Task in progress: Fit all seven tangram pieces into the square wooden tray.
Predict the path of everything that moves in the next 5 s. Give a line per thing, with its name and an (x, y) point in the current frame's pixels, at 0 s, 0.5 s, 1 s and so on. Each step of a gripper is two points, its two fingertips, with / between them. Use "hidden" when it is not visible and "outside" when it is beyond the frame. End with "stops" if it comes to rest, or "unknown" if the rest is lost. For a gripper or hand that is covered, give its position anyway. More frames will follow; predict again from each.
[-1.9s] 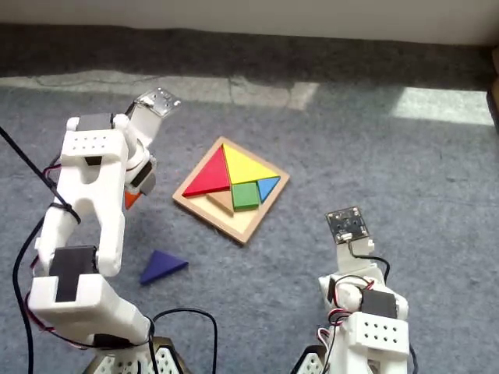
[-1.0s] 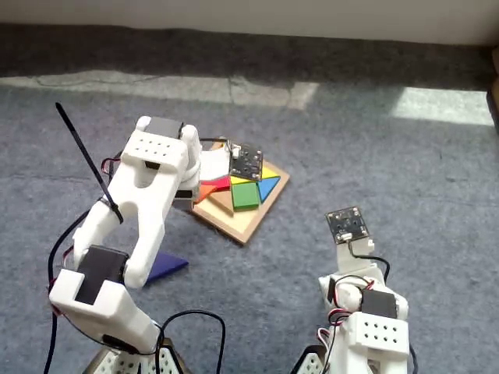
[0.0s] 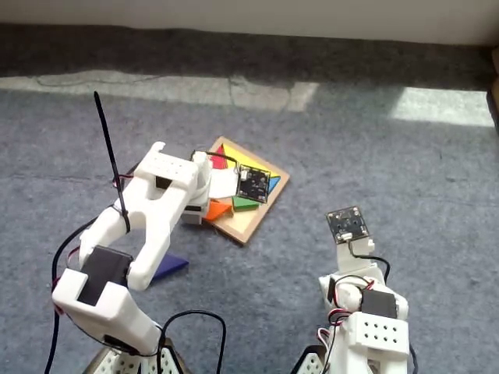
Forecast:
orange parallelogram piece: (206, 209) (210, 201) (215, 194) (215, 192) (213, 195) (212, 201) stops
left gripper: (196, 223)/(200, 198) (193, 210)/(195, 183) (189, 197)/(190, 167) (192, 195)/(188, 167) (200, 200)/(187, 177) (199, 214)/(185, 191) (205, 209)/(188, 185) (207, 212)/(190, 188) (211, 210)/(193, 186) (221, 205)/(204, 185) (227, 200)/(210, 182)

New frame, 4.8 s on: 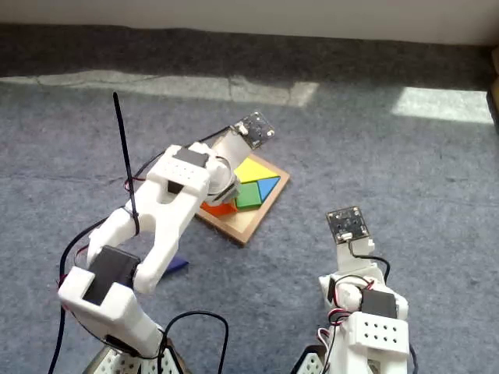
left gripper: (228, 203)/(211, 184) (225, 197)/(208, 179) (222, 191)/(206, 174) (222, 193)/(206, 177) (222, 187)/(206, 171) (194, 209)/(174, 189) (173, 248)/(152, 220) (170, 284)/(151, 248) (162, 273)/(151, 251) (173, 244)/(164, 227) (219, 232)/(211, 214)

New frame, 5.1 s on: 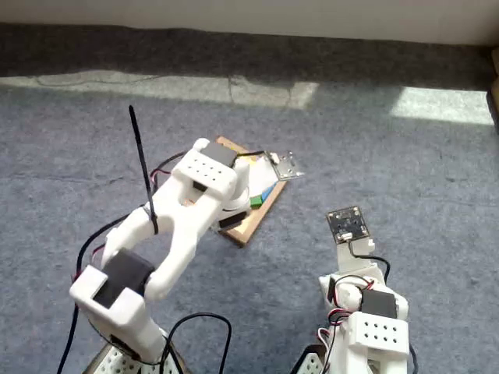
left gripper: (229, 231)/(221, 213) (241, 227)/(233, 207) (240, 208)/(233, 191) (233, 201)/(227, 185) (220, 211)/(215, 198) (202, 207)/(196, 196) (181, 213)/(174, 206) (154, 236)/(147, 231) (132, 258)/(125, 256) (131, 275)/(124, 273) (132, 283)/(125, 280)

